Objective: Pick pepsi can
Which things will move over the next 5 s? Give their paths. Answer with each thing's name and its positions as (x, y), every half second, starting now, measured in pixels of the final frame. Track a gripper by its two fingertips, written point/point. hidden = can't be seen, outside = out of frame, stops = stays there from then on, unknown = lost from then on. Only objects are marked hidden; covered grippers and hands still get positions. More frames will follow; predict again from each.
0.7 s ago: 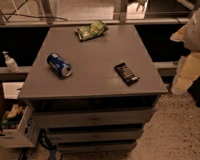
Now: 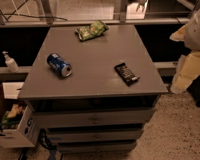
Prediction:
robot gripper: (175, 91)/(170, 38) (161, 90)/(160, 40) (147, 89)/(150, 42) (137, 88)/(142, 43) (132, 87)/(137, 42) (124, 87)/(131, 42) (109, 86)/(119, 44) (94, 85)/(107, 45) (84, 89)/(97, 49) (74, 96)/(86, 55) (62, 96)/(76, 56)

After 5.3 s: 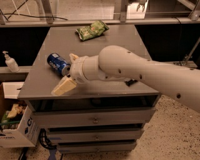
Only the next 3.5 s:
blue pepsi can: (59, 65) (59, 65) (59, 64) (57, 64) (54, 63) (53, 61) (52, 56) (57, 48)
robot gripper: (54, 93)/(71, 55) (47, 90)/(67, 54) (44, 89)/(65, 55) (46, 80)/(62, 56) (49, 72)/(60, 58) (49, 70)/(59, 56) (51, 66)/(59, 50) (57, 58)/(65, 42)

